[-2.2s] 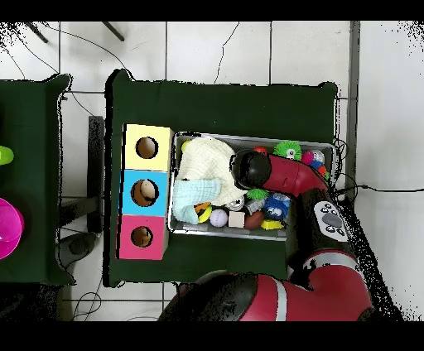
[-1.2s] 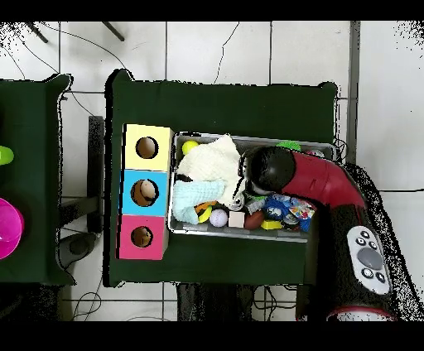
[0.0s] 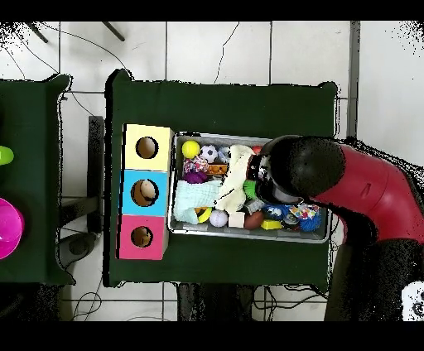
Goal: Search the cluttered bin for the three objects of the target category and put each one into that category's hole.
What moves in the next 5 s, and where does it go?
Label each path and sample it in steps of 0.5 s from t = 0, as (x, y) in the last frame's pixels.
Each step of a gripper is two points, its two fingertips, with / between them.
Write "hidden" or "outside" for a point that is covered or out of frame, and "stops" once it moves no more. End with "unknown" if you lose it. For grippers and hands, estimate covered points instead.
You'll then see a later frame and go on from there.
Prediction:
gripper: (264, 170)/(281, 173) (260, 174)/(276, 177) (257, 175)/(272, 177) (260, 187)/(274, 188) (269, 205)/(282, 205) (275, 212)/(288, 212) (275, 217)/(288, 217) (275, 223)/(288, 223) (273, 230)/(285, 230) (272, 229)/(284, 230) (277, 228)/(279, 228)

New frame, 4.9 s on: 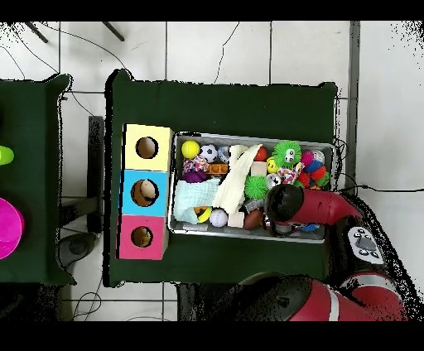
gripper: (277, 228)/(279, 228) (278, 222)/(279, 222) (268, 197)/(270, 197) (250, 177)/(252, 178) (196, 182)/(198, 183) (147, 194)/(149, 195) (146, 209)/(148, 210) (154, 222)/(155, 223) (149, 229)/(150, 230) (140, 236)/(141, 237) (133, 242)/(135, 243)

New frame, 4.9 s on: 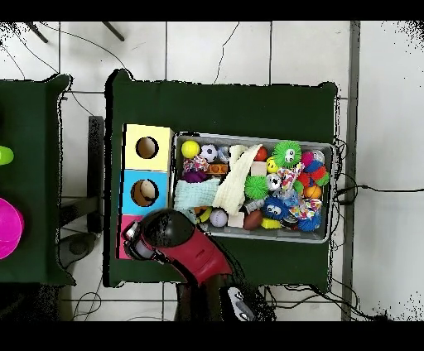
gripper: (134, 240)/(135, 241) (132, 250)/(133, 251) (132, 249)/(134, 250) (133, 249)/(134, 250) (134, 249)/(135, 249) (134, 248)/(136, 249) (134, 248)/(136, 249) (135, 248)/(137, 248) stops

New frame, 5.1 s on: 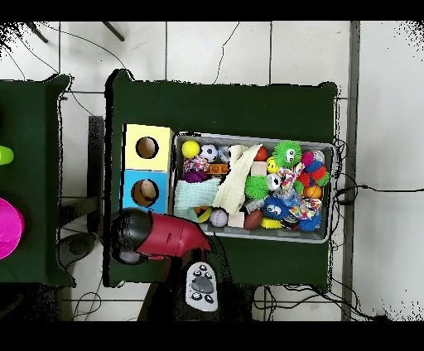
gripper: (138, 246)/(140, 246) (152, 234)/(154, 235) (153, 233)/(155, 234) (153, 233)/(155, 234) (152, 234)/(154, 234) (148, 233)/(154, 234) (146, 233)/(155, 234) (149, 233)/(151, 233) (149, 233)/(151, 233) (148, 234)/(150, 234) (152, 233)/(154, 233)

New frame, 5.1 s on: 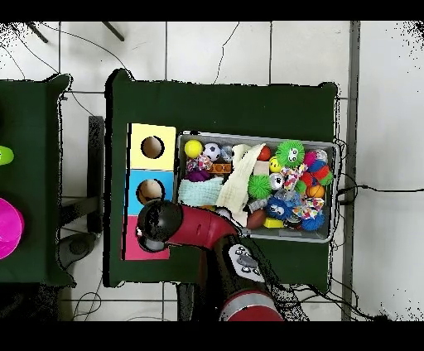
gripper: (152, 233)/(154, 233) (153, 236)/(155, 236) (153, 237)/(155, 237) (149, 236)/(156, 237) (145, 235)/(158, 237) (152, 235)/(154, 235) (158, 232)/(158, 232) (167, 225)/(167, 225) (170, 217)/(170, 217) (158, 217)/(158, 217) (153, 228)/(153, 228)

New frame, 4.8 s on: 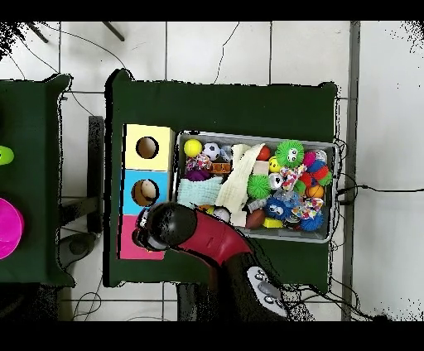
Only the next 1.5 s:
gripper: (154, 221)/(154, 221) (157, 235)/(157, 235) (174, 241)/(174, 241) (179, 242)/(179, 242)

